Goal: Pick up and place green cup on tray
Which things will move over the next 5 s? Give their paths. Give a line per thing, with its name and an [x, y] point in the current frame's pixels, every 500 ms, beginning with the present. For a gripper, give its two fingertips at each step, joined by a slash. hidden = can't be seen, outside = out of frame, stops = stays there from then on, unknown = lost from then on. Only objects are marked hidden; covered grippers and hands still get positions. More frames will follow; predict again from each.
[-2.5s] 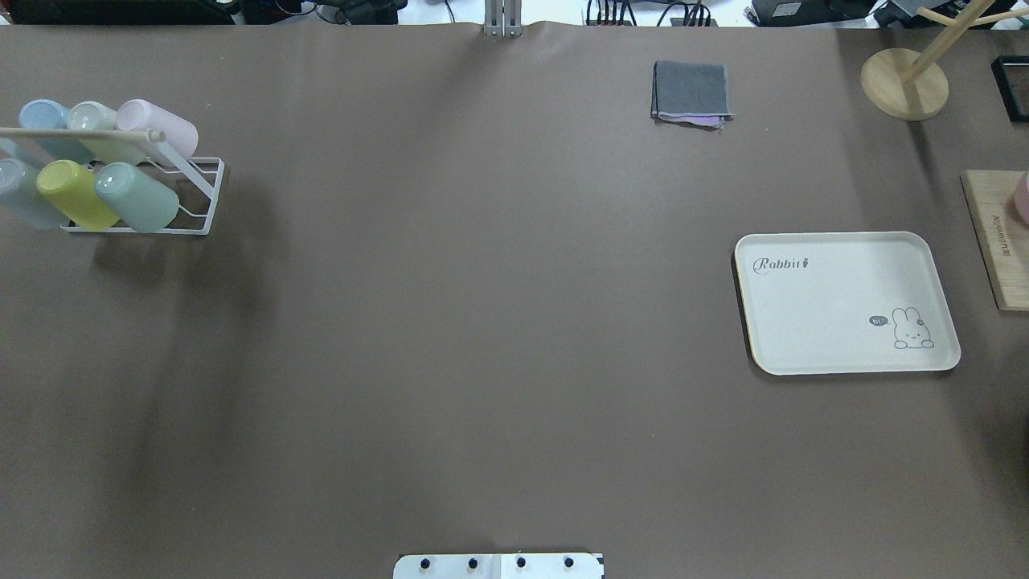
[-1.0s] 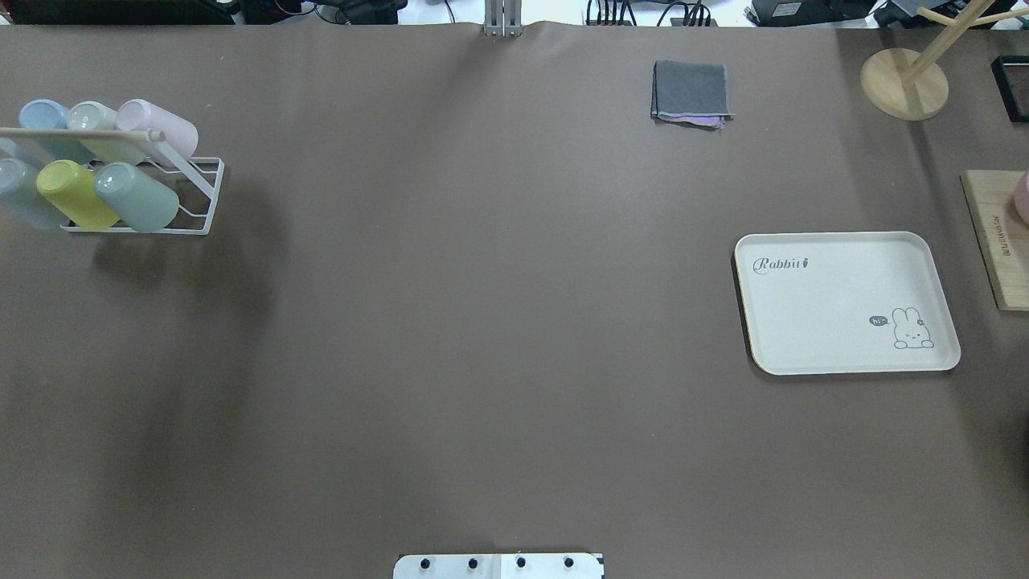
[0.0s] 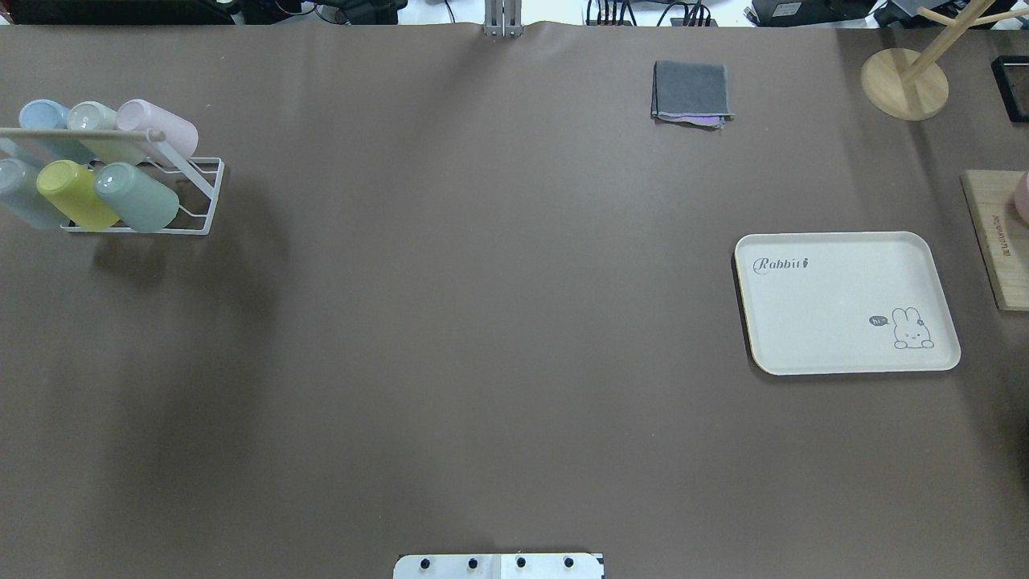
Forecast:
robot's left gripper: outside outside [1, 121]/[53, 177] [19, 127]/[44, 207] [83, 176]/[83, 251] [95, 235]/[61, 289] [147, 236]/[91, 268] [174, 220]/[116, 247] [172, 214]/[107, 234] [182, 209]/[118, 228] [177, 192]/[114, 212]
robot's right gripper: outside outside [985, 208]/outside [967, 224]/[1011, 229] [932, 227]/[975, 234] [900, 237]/[943, 246] [933, 270]/[976, 281] [922, 284]/[961, 291] [925, 290]/[945, 293] [936, 287]/[940, 288] [933, 285]/[939, 286]

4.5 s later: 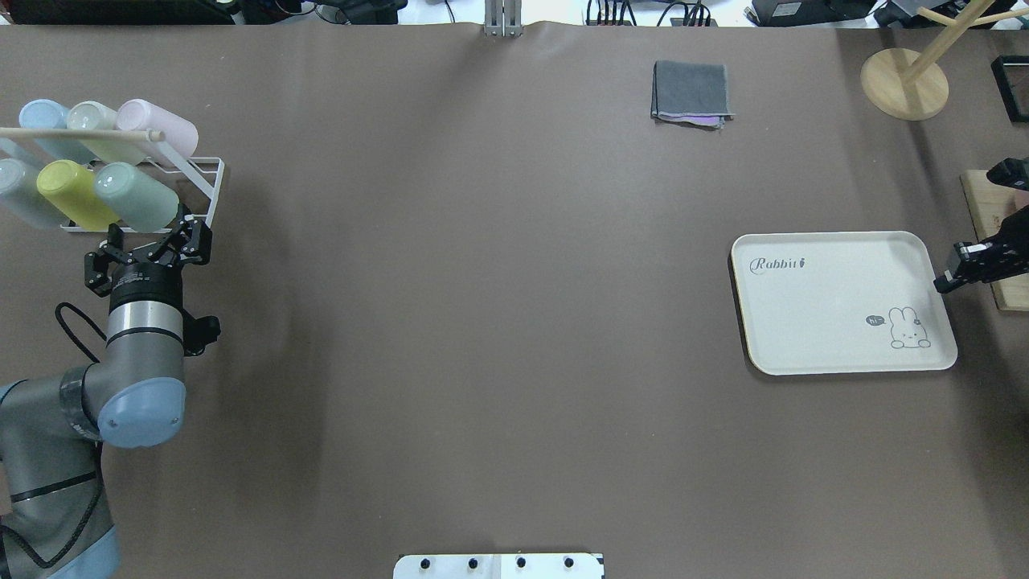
green cup: [137, 196] [136, 196] [135, 196] [134, 195] [134, 195] [135, 191] [139, 180] [131, 167] [120, 155] [74, 143] [91, 122]
white rabbit tray: [842, 302] [842, 302] [839, 300] [830, 294] [821, 287] [797, 270] [748, 235] [699, 201] [633, 196] [560, 208] [512, 228]
robot's left gripper: [182, 209]/[118, 228] [177, 192]/[114, 212] [176, 193]/[114, 212] [178, 190]/[116, 209] [174, 189]/[112, 209] [169, 185]/[109, 204] [170, 175]/[124, 188] [164, 160]/[117, 172] [154, 148]/[105, 160] [116, 137]/[63, 150] [109, 106]/[66, 125]
robot's right gripper: [936, 287]/[940, 288] [933, 285]/[939, 286] [928, 288]/[937, 289] [929, 291]/[934, 292] [924, 287]/[926, 288] [893, 255]/[895, 255] [846, 221]/[848, 221] [794, 187]/[797, 187] [731, 185]/[733, 186] [660, 201]/[662, 201] [611, 222]/[614, 222]

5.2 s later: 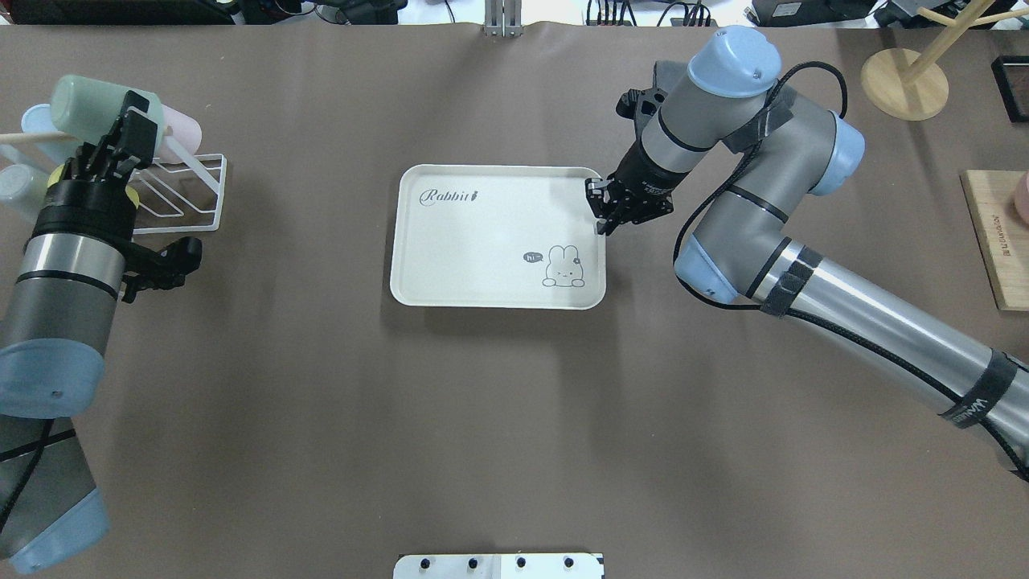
green cup: [106, 113] [226, 137] [340, 191] [385, 237] [423, 271] [455, 281] [479, 256] [489, 248] [500, 254] [499, 266] [498, 270]
white rabbit tray: [498, 236] [492, 259] [492, 283] [495, 294] stops
robot's left gripper: [138, 97]/[106, 121] [237, 86]/[246, 128] [333, 166]/[363, 208] [376, 213]/[410, 252] [417, 255]/[448, 290] [449, 268]/[479, 299] [471, 242]/[501, 272] [482, 234]/[511, 263] [492, 241]/[520, 270] [492, 254]/[520, 283] [491, 253]/[520, 285]
robot's right gripper: [602, 230]/[605, 231] [592, 251]/[594, 251] [592, 272]/[594, 272] [594, 281]/[597, 281] [580, 280]/[610, 282] [587, 268]/[639, 274] [634, 245]/[687, 252] [676, 210]/[730, 219] [734, 179]/[791, 182] [791, 175]/[851, 174] [861, 180]/[922, 173]

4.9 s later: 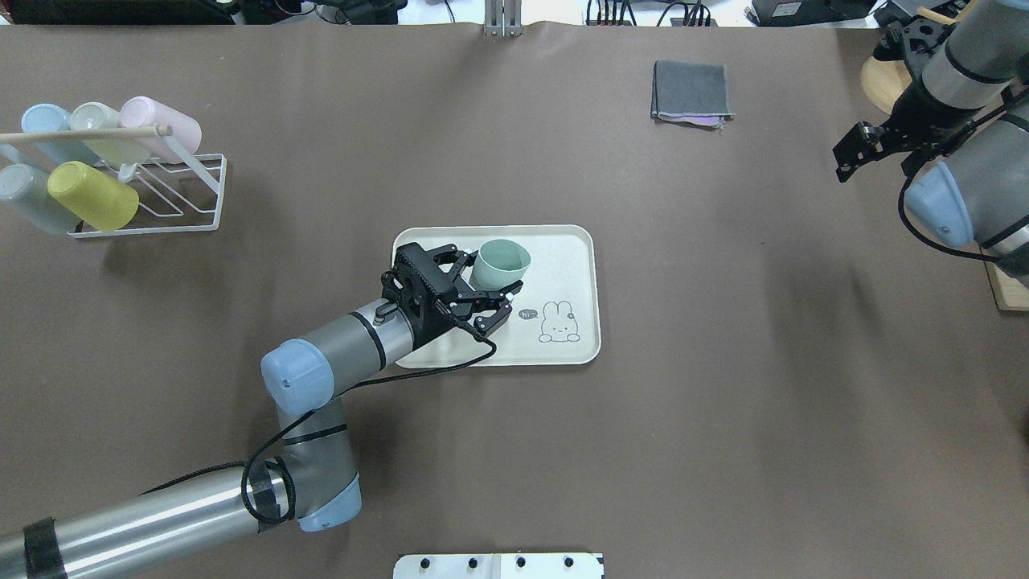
green cup: [500, 267] [490, 282] [482, 289] stops
robot's left gripper: [491, 253]/[520, 284] [484, 249]/[520, 292] [488, 244]/[526, 290] [501, 220]/[542, 270] [465, 124]/[515, 173] [391, 44]/[447, 94] [232, 20]/[298, 71] [29, 31]/[105, 65] outside outside outside
robot's right gripper: [843, 178]/[903, 172] [982, 179]/outside outside outside outside outside outside outside outside outside outside

